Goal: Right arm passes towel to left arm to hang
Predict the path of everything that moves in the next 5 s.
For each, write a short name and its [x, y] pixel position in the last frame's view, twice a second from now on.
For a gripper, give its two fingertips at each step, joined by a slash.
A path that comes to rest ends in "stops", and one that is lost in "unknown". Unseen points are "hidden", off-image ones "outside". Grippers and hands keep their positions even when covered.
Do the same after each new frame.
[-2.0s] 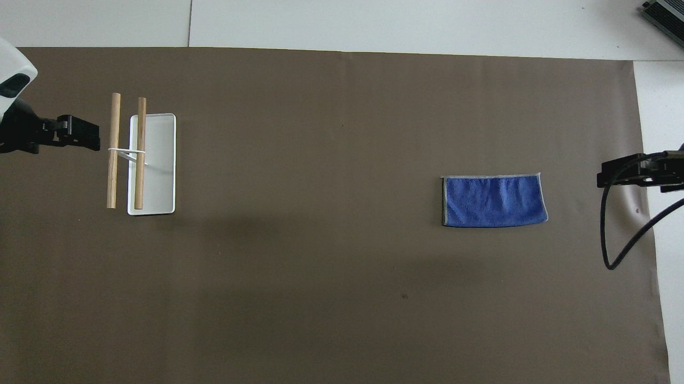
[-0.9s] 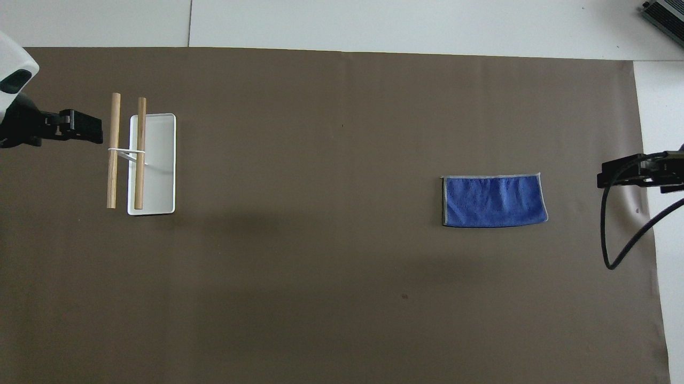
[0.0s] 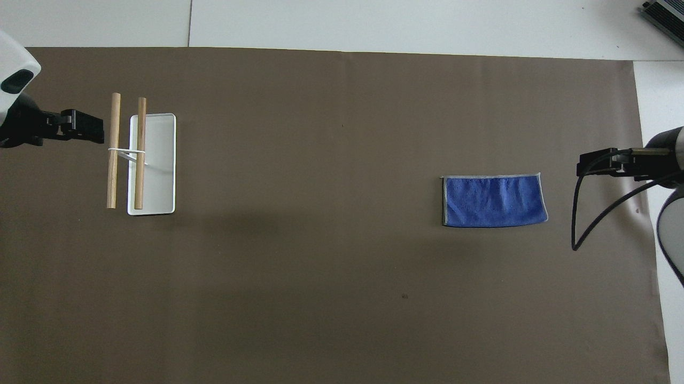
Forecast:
blue towel: [495, 201] [495, 201] [495, 201] [495, 201] [494, 200] [489, 195] [480, 186] [451, 161] [372, 127] [283, 126] [229, 137]
robot's left gripper: [97, 138]/[39, 141] [98, 138]/[40, 140] [98, 138]/[40, 140] [98, 138]/[40, 140] [98, 138]/[40, 140] [99, 139]/[41, 141] [100, 137]/[41, 142] [107, 115]/[55, 133] [109, 113]/[69, 148] [135, 125]/[102, 163] [165, 135]/[141, 176]
robot's right gripper: [607, 172]/[558, 169] [553, 173]/[513, 172] [531, 186]/[494, 188] [521, 191]/[485, 194] [509, 191]/[491, 193] [494, 186]/[492, 186] [474, 152]/[473, 152] [427, 126]/[426, 125] [352, 109]/[351, 108] [291, 115]/[290, 113] [237, 125]/[236, 124]

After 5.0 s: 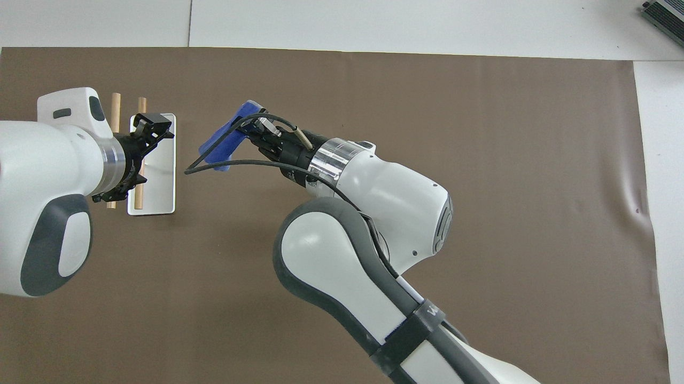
blue towel: [230, 137] [206, 147] [204, 147] [199, 146] [198, 145] [197, 145] [197, 138] [189, 157] [192, 155] [152, 149] [146, 143]
robot's left gripper: [165, 136]/[141, 177] [170, 122]/[162, 170] [179, 120]/[175, 166] [183, 124]/[182, 150] [182, 123]/[181, 135] [181, 127]/[181, 129] [177, 126]/[177, 127] [174, 125]/[174, 127] [147, 117]/[147, 118] [117, 114]/[116, 116] [106, 108]/[106, 110]
robot's right gripper: [238, 125]/[237, 124] [213, 135]/[212, 134] [212, 135]/[211, 134] [204, 134]/[203, 132] [203, 133]/[202, 132] [203, 133]/[202, 131] [212, 121]/[210, 117] [287, 113]/[262, 95] [374, 97]/[338, 95] [439, 92]/[401, 102] [500, 101]/[456, 110]

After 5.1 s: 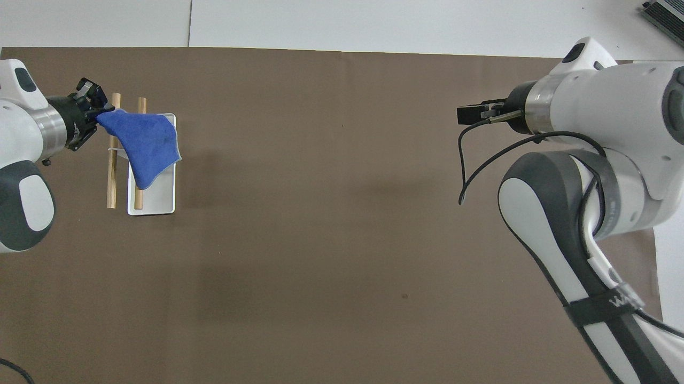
blue towel: [145, 143] [146, 142] [143, 136] [135, 120] [130, 115] [122, 118] [120, 119] [120, 122] [119, 124] [135, 131] [137, 132]
robot's left gripper: [106, 108]/[105, 109] [108, 102]/[107, 103] [104, 92]/[104, 93] [80, 72]/[80, 73] [86, 80]/[85, 81] [61, 84]/[61, 86] [59, 89]/[59, 90] [52, 100]/[52, 101] [48, 90]/[45, 115] [49, 86]/[42, 128] [70, 117]/[42, 146]
robot's right gripper: [507, 104]/[462, 112] [605, 138]/[549, 136] outside/[623, 164] [653, 181]/[595, 172] [655, 194]/[597, 186] stops

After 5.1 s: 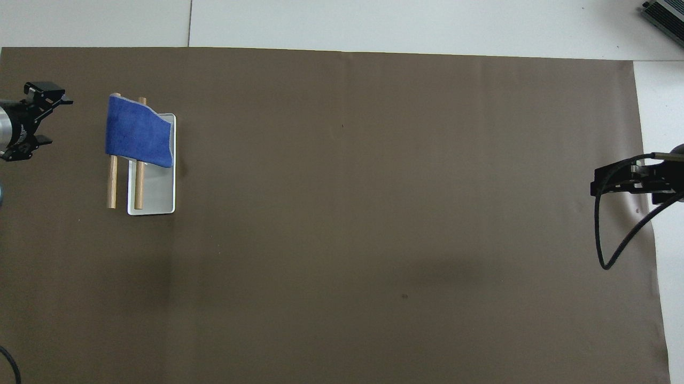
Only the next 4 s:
robot's left gripper: [70, 120]/[40, 147] [53, 140]/[9, 160] [58, 147]/[6, 164] [49, 146]/outside [48, 149]/outside [40, 152]/outside [41, 154]/outside [51, 156]/outside [52, 157]/outside

